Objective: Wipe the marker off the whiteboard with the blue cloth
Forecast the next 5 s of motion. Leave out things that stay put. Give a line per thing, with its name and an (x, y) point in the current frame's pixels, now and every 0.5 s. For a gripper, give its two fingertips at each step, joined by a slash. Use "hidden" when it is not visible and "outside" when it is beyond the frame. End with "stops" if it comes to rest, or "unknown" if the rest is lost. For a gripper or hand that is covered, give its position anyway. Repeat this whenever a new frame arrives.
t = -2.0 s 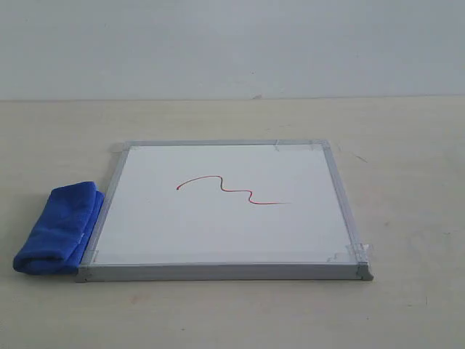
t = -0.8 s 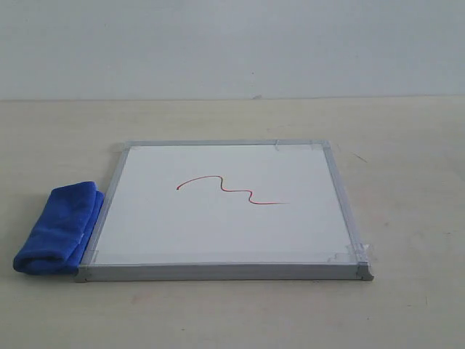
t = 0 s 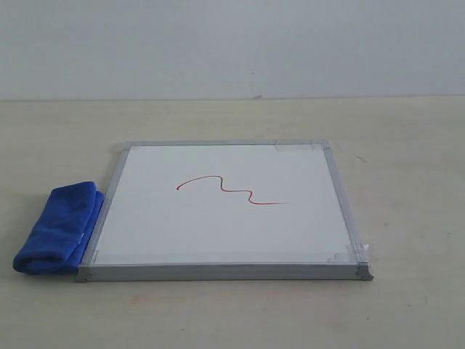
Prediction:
blue cloth: (60, 228) (60, 228) (60, 228) (60, 228) (60, 228) (60, 228) (59, 229) (55, 231) (105, 175) (171, 175) (172, 191)
robot's right gripper: outside outside outside (252, 128)/(252, 128) (122, 134)/(144, 123) (62, 155)/(106, 155) (74, 203)/(110, 203) (89, 200)/(91, 200) (135, 122)/(136, 122) (199, 146)/(200, 146) (202, 171)/(203, 171)

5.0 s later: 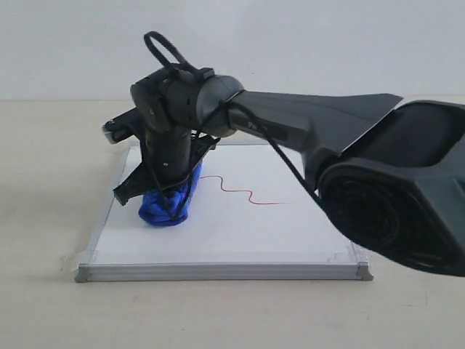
blue cloth: (172, 191) (158, 189) (186, 186) (213, 182) (240, 179) (249, 189) (233, 206) (262, 214) (258, 212) (238, 204) (305, 192)
robot's right gripper: (202, 171)/(203, 171) (189, 172)/(189, 171) (251, 156)/(252, 156) (213, 172)/(214, 171) (280, 175)/(281, 175) (288, 186)/(289, 185) (240, 211)/(240, 210) (271, 212)/(272, 212) (345, 218)/(346, 218) (263, 192)/(264, 192) (334, 182)/(335, 182)

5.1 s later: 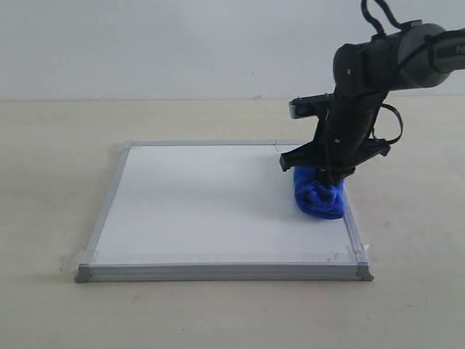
blue cloth: (318, 189) (290, 194) (314, 195) (351, 195) (382, 198) (384, 215) stops
robot's right gripper: (352, 182)/(353, 181) (309, 188)/(309, 188) (356, 184)/(357, 183) (415, 182)/(416, 182) (409, 187)/(410, 186) (409, 204)/(410, 204) (402, 224)/(416, 213) (409, 164)/(441, 147) outside outside outside

